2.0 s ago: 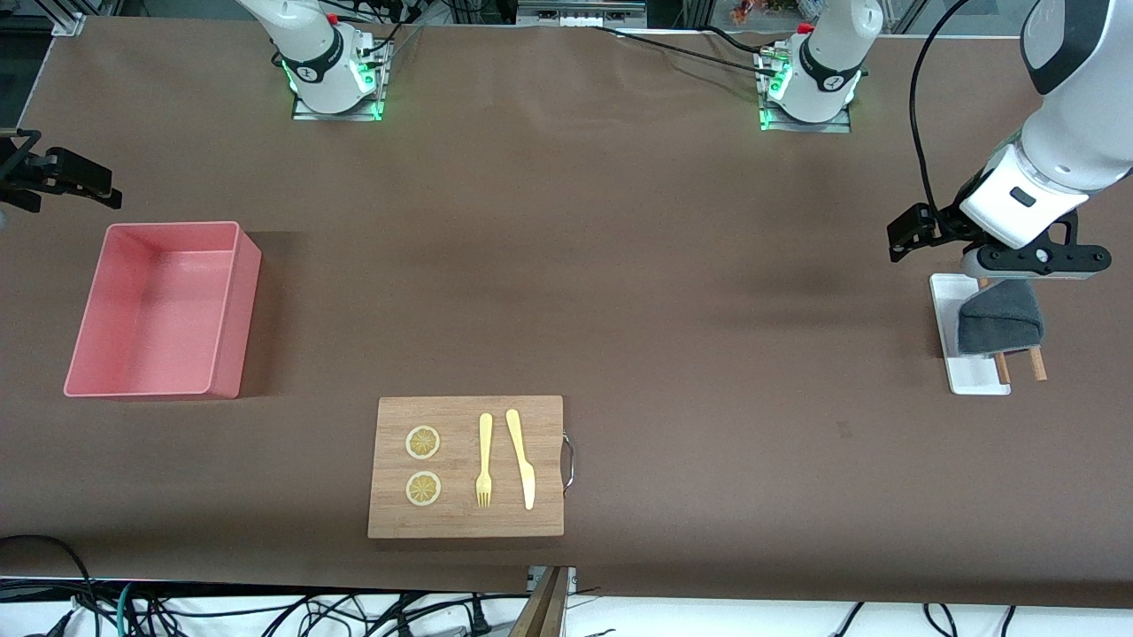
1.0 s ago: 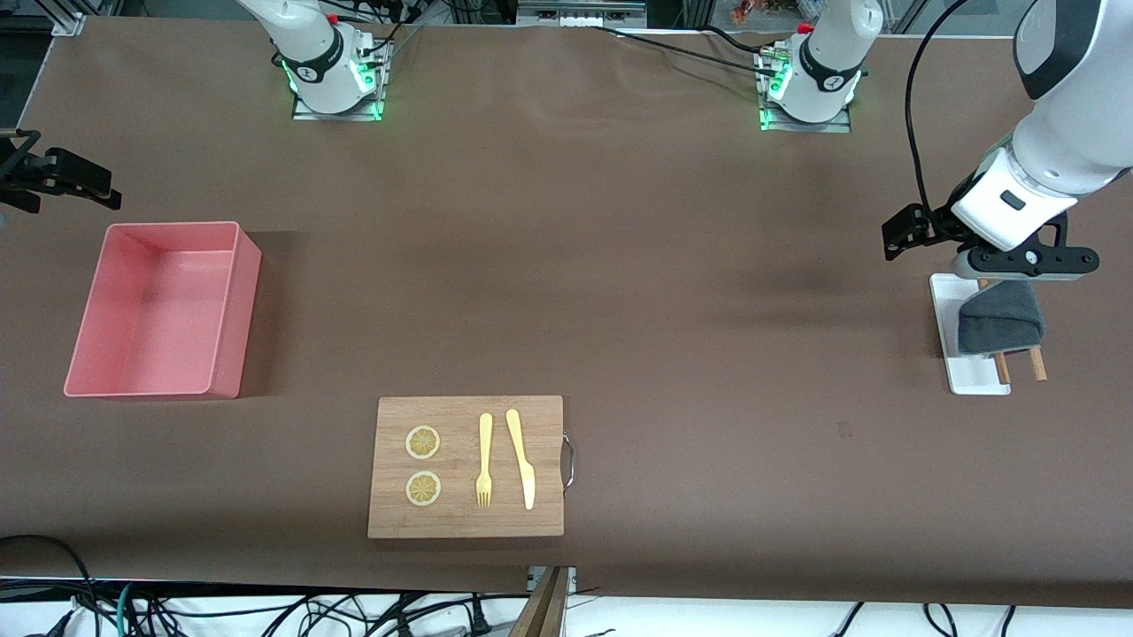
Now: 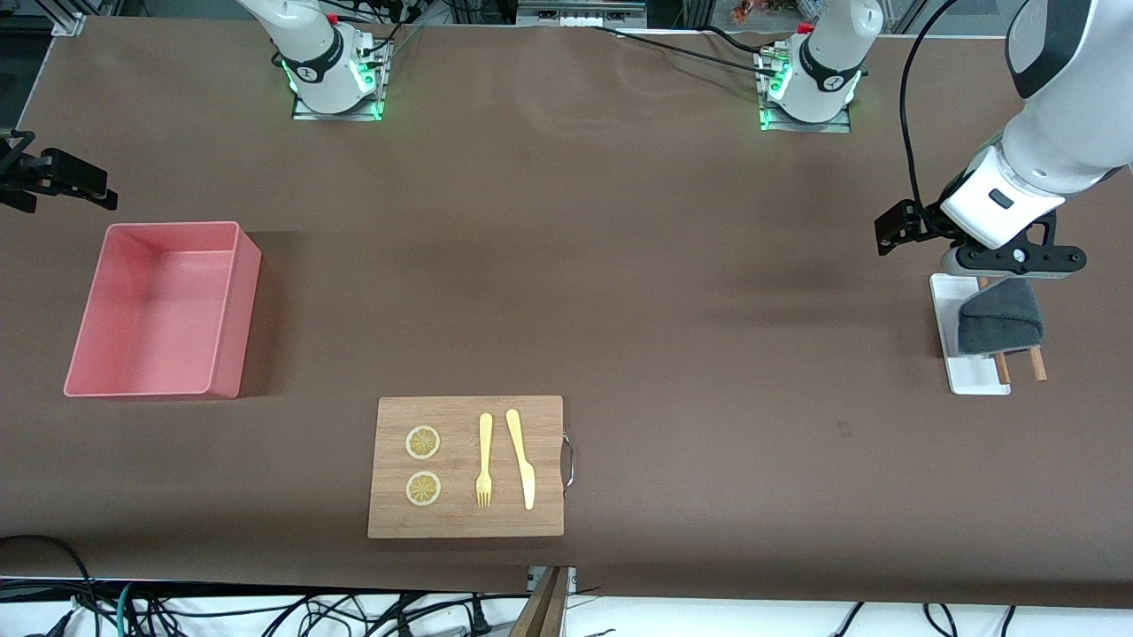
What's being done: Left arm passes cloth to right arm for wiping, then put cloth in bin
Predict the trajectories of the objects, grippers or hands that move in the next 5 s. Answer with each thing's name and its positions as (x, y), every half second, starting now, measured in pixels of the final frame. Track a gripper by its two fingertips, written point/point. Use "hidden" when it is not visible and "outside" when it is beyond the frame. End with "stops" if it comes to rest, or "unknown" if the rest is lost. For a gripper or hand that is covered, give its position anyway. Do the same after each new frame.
robot's left gripper: (882, 249)/(950, 251) (876, 243)/(947, 246) (888, 252)/(957, 268) (921, 304)/(969, 343) (915, 322)/(955, 359) (921, 325)/(960, 361) (942, 336)/(975, 376) (951, 338)/(975, 373) (961, 349)/(968, 361) (965, 356)/(966, 356) (976, 373)/(976, 374)
robot's right gripper: (36, 205)/(111, 203) (37, 207)/(112, 204) (38, 208)/(112, 205) (53, 221)/(125, 218) (77, 231)/(148, 226) (89, 238)/(158, 234) (104, 244)/(170, 238) (137, 259)/(198, 254) (151, 259)/(212, 255) (154, 259)/(214, 255) (163, 261)/(222, 256)

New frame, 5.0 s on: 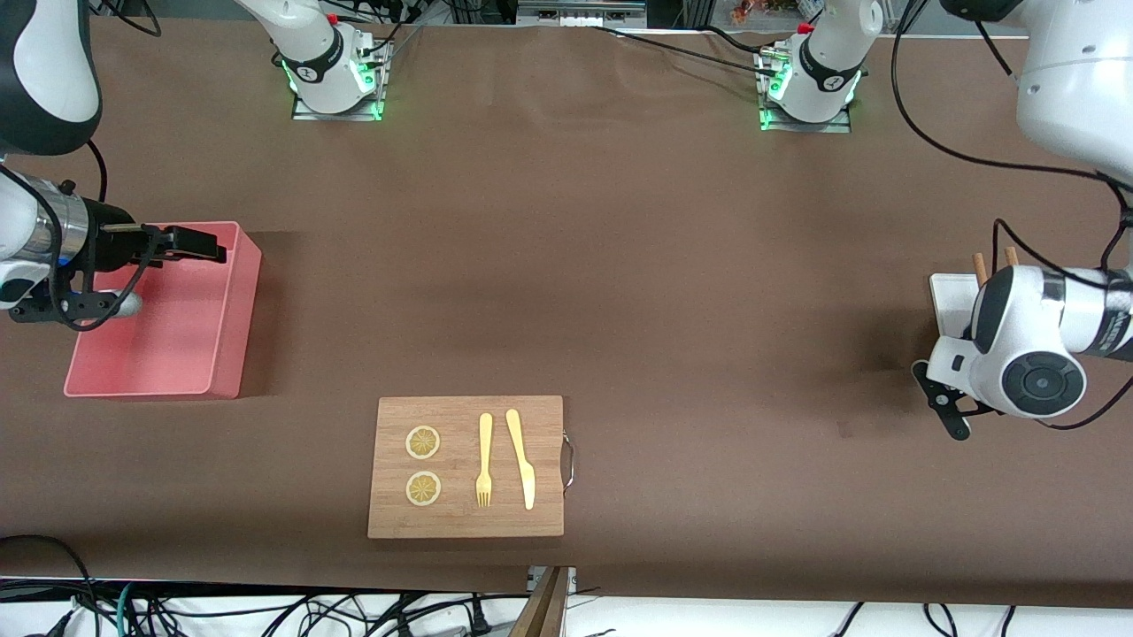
grey and pink cloth: hidden hidden (864, 345) (783, 321) (640, 301) (581, 295) (552, 296) (572, 285) (547, 286) (552, 289) (558, 293)
robot's left gripper: (976, 373)/(977, 374) (989, 339)/(990, 339) (937, 308)/(938, 309) (779, 276)/(780, 277) (689, 271)/(689, 271) (592, 249)/(593, 250) (550, 242)/(551, 242) (536, 232)/(537, 233) (536, 232)/(537, 233) (527, 243)/(528, 244) (522, 242)/(523, 243)
robot's right gripper: (163, 261)/(222, 256) (180, 271)/(238, 265) (223, 279)/(281, 279) (280, 296)/(337, 303) (332, 312)/(385, 323) (388, 299)/(434, 321) (423, 283)/(466, 310) (443, 291)/(484, 320) (445, 295)/(486, 324) (472, 301)/(516, 327) (486, 297)/(530, 321)

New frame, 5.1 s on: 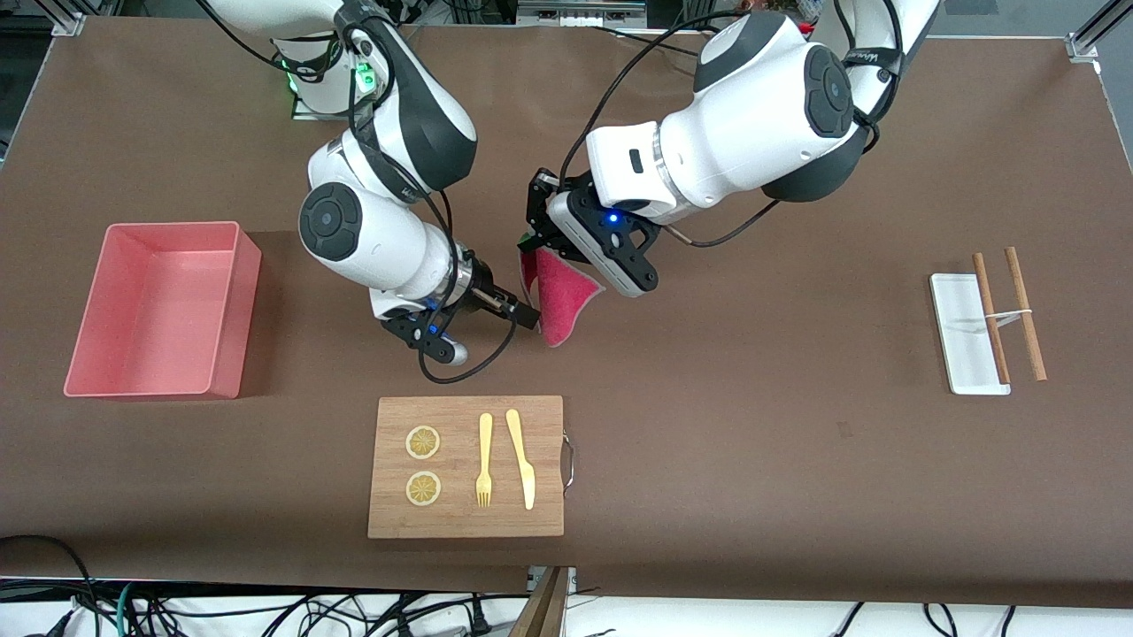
grey and pink cloth: (559, 294) (545, 290) (556, 280) (552, 286) (546, 293) (547, 292) (544, 296) (545, 292) (495, 290) (463, 291) (441, 295)
robot's left gripper: (522, 242)/(523, 243) (522, 242)/(522, 243) (521, 242)/(522, 243) (521, 242)/(522, 243) (521, 242)/(521, 242) (521, 241)/(521, 242) (521, 241)/(521, 242) (519, 240)/(520, 241) (505, 225)/(515, 236) (491, 200)/(535, 248) (574, 187)/(628, 236)
robot's right gripper: (488, 296)/(533, 320) (489, 289)/(535, 311) (483, 274)/(532, 292) (467, 269)/(518, 282) (461, 253)/(509, 265) (473, 254)/(503, 263) (477, 249)/(495, 259) (486, 253)/(487, 254) (478, 259)/(479, 259) (449, 265)/(450, 265) (400, 271)/(401, 271)

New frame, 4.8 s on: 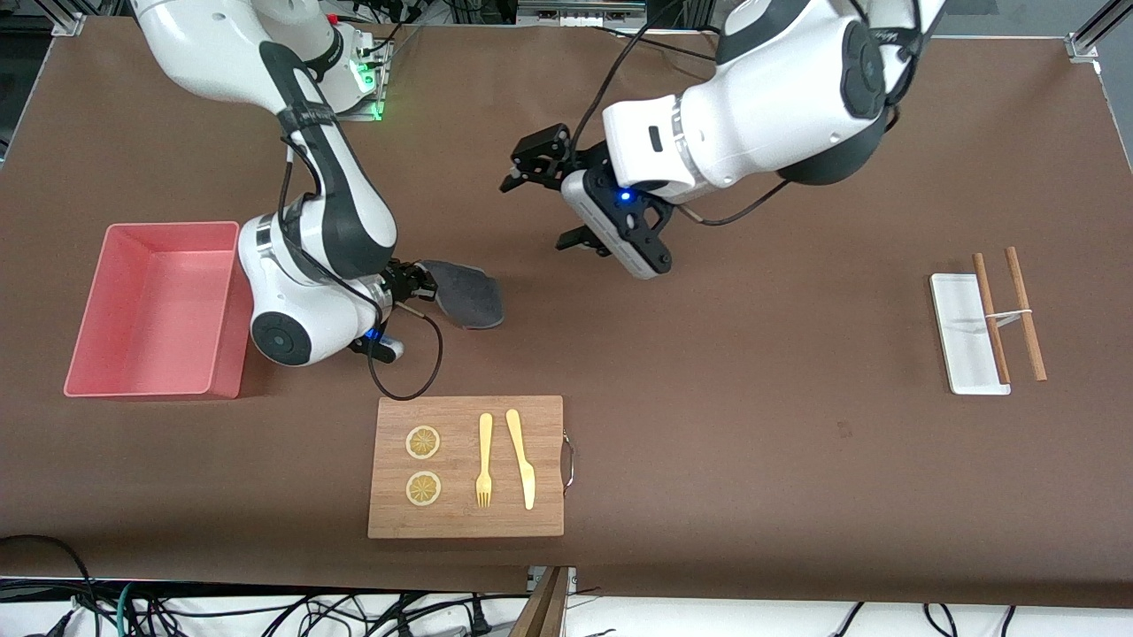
grey and pink cloth: (462, 294) (410, 298) (356, 302) (355, 304) (373, 315) hidden (506, 340) (473, 335) (410, 327) (374, 325) (337, 324)
robot's left gripper: (507, 186)/(557, 239) (678, 197)/(741, 238) (800, 226)/(871, 252) (925, 244)/(1001, 248) (905, 254)/(976, 257) (895, 234)/(967, 238) (887, 227)/(959, 233) (887, 227)/(958, 233) (877, 225)/(949, 232) stops
robot's right gripper: (420, 266)/(420, 266) (350, 285)/(351, 285) (263, 297)/(263, 297) (280, 336)/(281, 336) (364, 345)/(365, 345) (445, 351)/(446, 351) (512, 345)/(513, 346) (470, 333)/(470, 333) (373, 328)/(374, 328) (300, 334)/(301, 334) (269, 331)/(270, 331)

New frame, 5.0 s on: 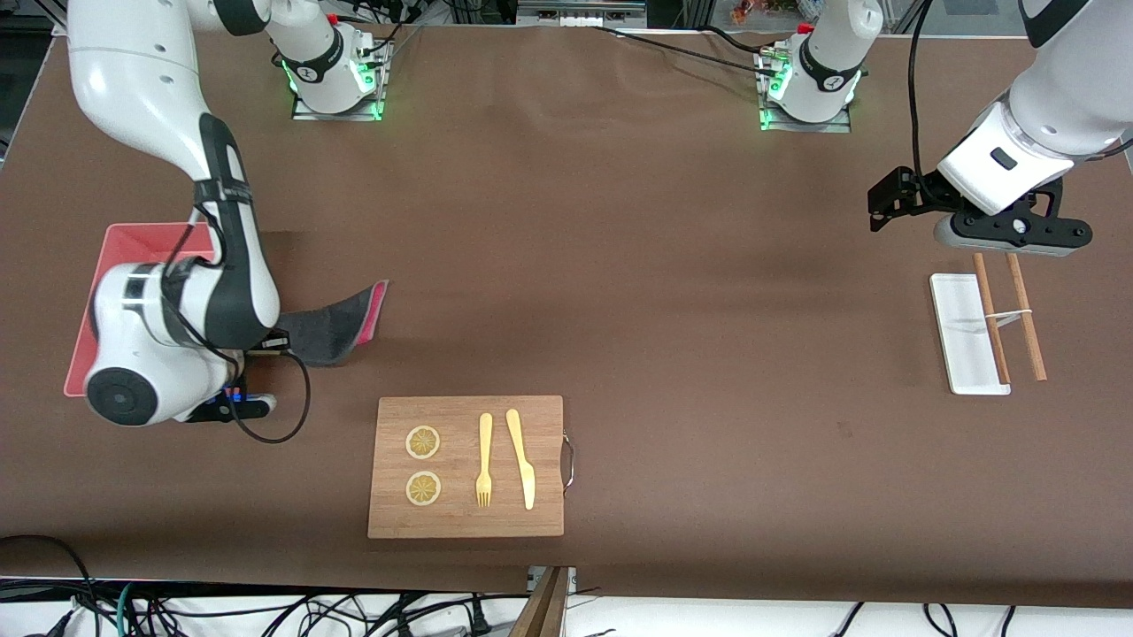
grey and pink cloth: (336, 324) (261, 334) (187, 265) (114, 268) (160, 293) (185, 308) stops
robot's right gripper: (268, 331)/(269, 331) (204, 304)/(205, 304) (111, 247)/(112, 247) (29, 239)/(30, 239) (92, 280)/(93, 280) (145, 298)/(146, 298) (176, 298)/(177, 297) (168, 305)/(181, 303) (94, 307)/(146, 300) (61, 270)/(123, 255) (25, 242)/(104, 221)

